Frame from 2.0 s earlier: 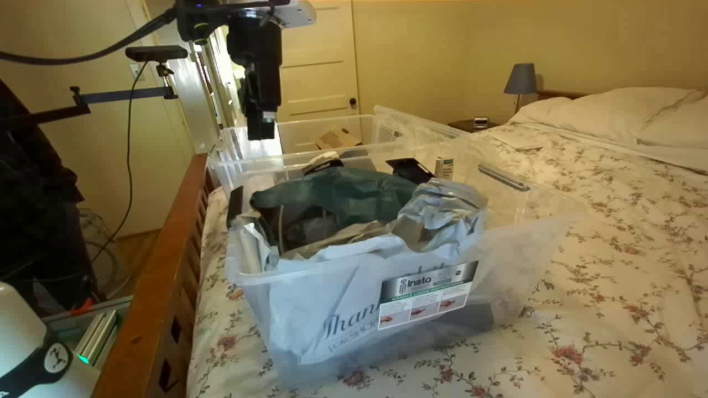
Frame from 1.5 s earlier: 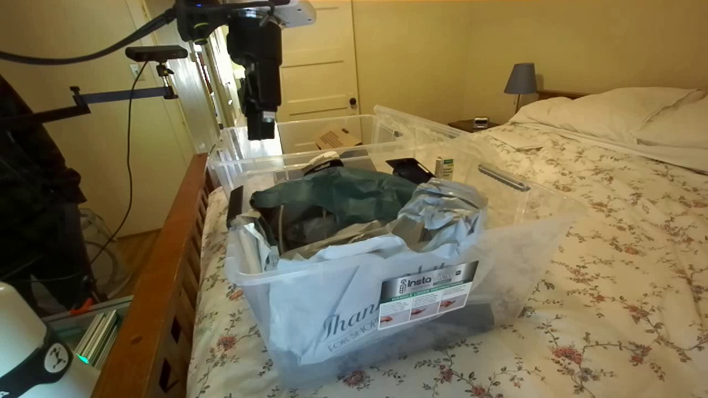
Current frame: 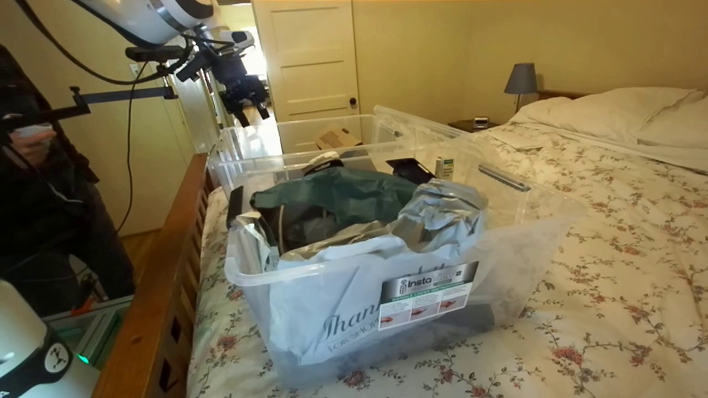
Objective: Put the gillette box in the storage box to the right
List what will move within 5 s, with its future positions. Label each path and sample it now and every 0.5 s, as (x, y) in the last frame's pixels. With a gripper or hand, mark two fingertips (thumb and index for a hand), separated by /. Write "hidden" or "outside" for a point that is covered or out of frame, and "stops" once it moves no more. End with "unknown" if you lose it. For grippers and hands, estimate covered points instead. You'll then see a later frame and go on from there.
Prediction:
operator's hand holding controller: (48, 128)/(55, 135) (65, 136)/(71, 146) (82, 144)/(86, 158) (112, 155)/(115, 168) (122, 165)/(127, 177) (122, 170)/(128, 182) (105, 167)/(113, 181) (79, 162)/(89, 175) (63, 162)/(74, 171) (53, 149)/(64, 159) (54, 140)/(65, 150)
gripper: (267, 118)/(249, 126) (273, 123)/(254, 130) (273, 132)/(257, 138) (285, 148)/(274, 154) (294, 155)/(284, 160) (294, 163)/(284, 167) (286, 166)/(276, 164) (291, 170)/(283, 168) (294, 186)/(290, 181) (280, 176)/(278, 165) (295, 177)/(292, 166)

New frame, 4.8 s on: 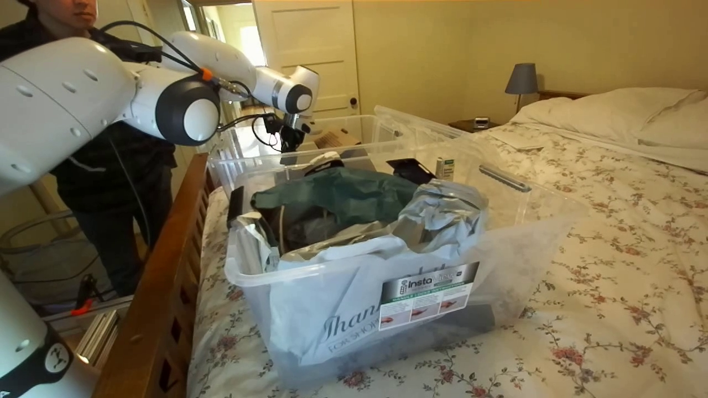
operator's hand holding controller: (52, 146)/(63, 156) (56, 130)/(67, 140) (66, 112)/(77, 123) (71, 104)/(81, 117) (71, 104)/(81, 118) (74, 103)/(85, 117) (89, 104)/(98, 118) (95, 105)/(104, 117) outside outside outside
gripper: (286, 176)/(283, 165) (307, 182)/(305, 170) (295, 188)/(293, 175) (292, 187)/(290, 174) (289, 192)/(291, 176) (287, 193)/(290, 176) (286, 192)/(286, 174) (282, 197)/(282, 184) (284, 192)/(283, 184) (292, 175)/(292, 174) (303, 155)/(303, 155)

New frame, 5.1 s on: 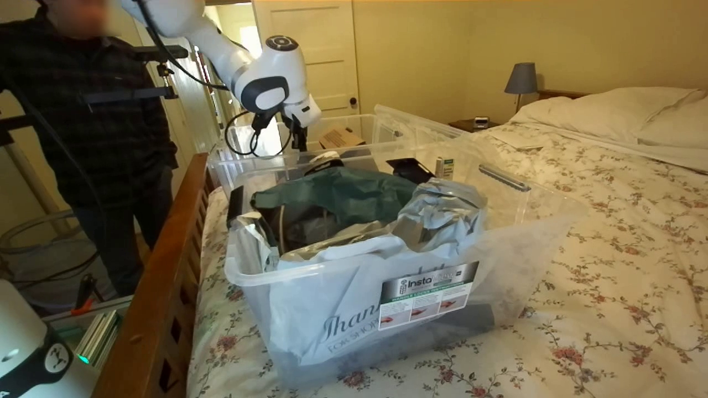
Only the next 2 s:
dark Gillette box: (311, 169) (299, 160) (328, 144) (359, 127) (391, 111)
gripper: (303, 153)/(303, 152) (289, 142)/(289, 142) (272, 93)/(272, 93) (308, 51)/(308, 51) (376, 84)/(376, 83)

